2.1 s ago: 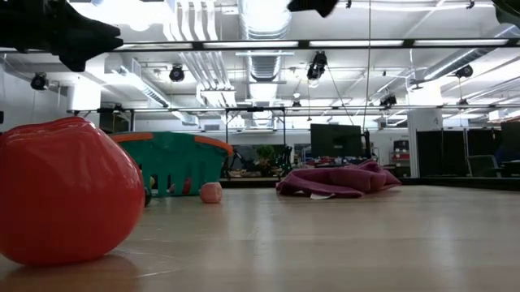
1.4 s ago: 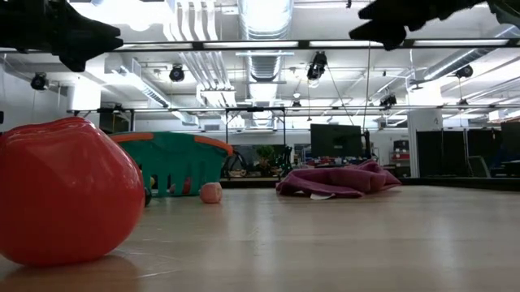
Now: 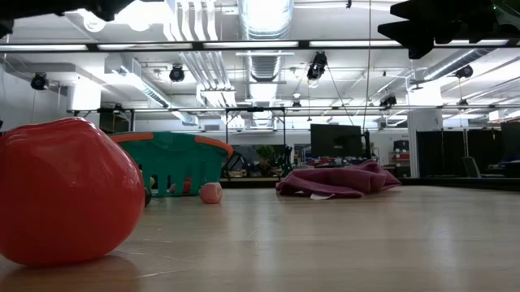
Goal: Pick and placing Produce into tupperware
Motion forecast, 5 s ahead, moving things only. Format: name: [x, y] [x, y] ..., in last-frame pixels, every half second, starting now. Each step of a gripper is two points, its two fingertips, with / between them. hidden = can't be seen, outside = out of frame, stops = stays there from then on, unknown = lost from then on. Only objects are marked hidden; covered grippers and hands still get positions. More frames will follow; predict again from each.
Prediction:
robot's left gripper: outside outside outside outside outside [199, 61]/[195, 25] [208, 84]/[200, 66] [220, 127]/[214, 121] [224, 171]/[220, 179] [224, 182]/[223, 196] [226, 182]/[225, 193]

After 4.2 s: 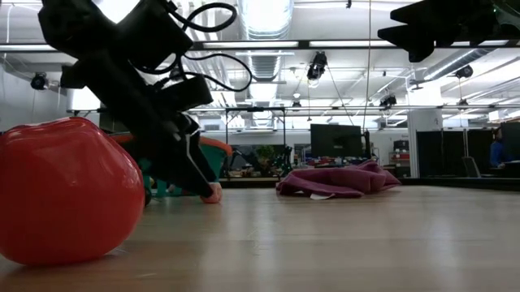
small pink toy produce: [210, 192] [210, 192] [210, 192] [210, 192] [223, 170] [243, 34] hidden hidden hidden hidden hidden
robot's left gripper: [223, 173]/[222, 185] [226, 181]/[225, 194] [225, 183]/[225, 191] [226, 186]/[226, 187] [236, 166]/[237, 167] [257, 18]/[257, 16] outside outside outside outside [210, 6]/[212, 6]

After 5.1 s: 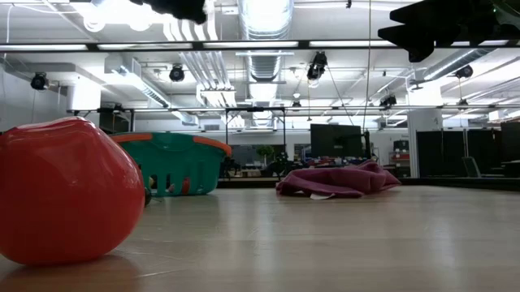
robot's left gripper: [197, 14]/[199, 14] [191, 26]/[193, 27] [192, 23]/[194, 24] [206, 15]/[208, 16] outside outside outside [196, 15]/[197, 16] [198, 22]/[200, 24] [235, 47]/[236, 47] [199, 105]/[201, 104]

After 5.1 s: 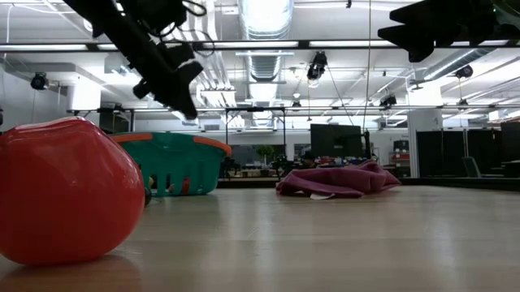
robot's left gripper: [193, 111]/[195, 111] [183, 139]/[184, 139] [181, 143]/[188, 145] [224, 90]/[233, 84] [232, 1]/outside [202, 21]/outside [151, 122]/[158, 103] [131, 163]/[154, 146] [134, 189]/[162, 179] [132, 200]/[160, 193] [132, 200]/[154, 195]

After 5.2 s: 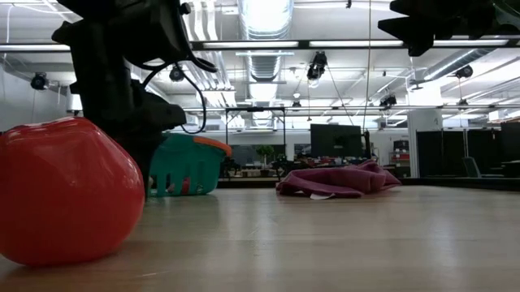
robot's left gripper: [133, 200]/[151, 196] [136, 199]/[145, 198] [144, 189]/[151, 187] [217, 126]/[220, 118] outside outside outside [243, 3]/[249, 2] [225, 15]/[231, 18] [204, 21]/[208, 27] [209, 22]/[215, 26]

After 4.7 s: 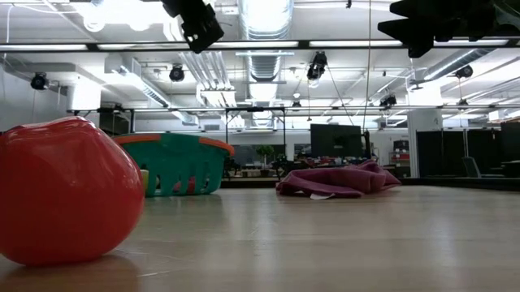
dark green toy vegetable: hidden hidden [260, 4] hidden hidden [273, 6] [244, 52] [211, 90] [188, 103] [183, 119] hidden
robot's left gripper: [205, 22]/[209, 28] [222, 20]/[228, 22] outside outside outside outside [241, 48]/[244, 50] [212, 95]/[215, 97] [190, 103]/[192, 105] [188, 119]/[187, 122] [188, 148]/[186, 151]

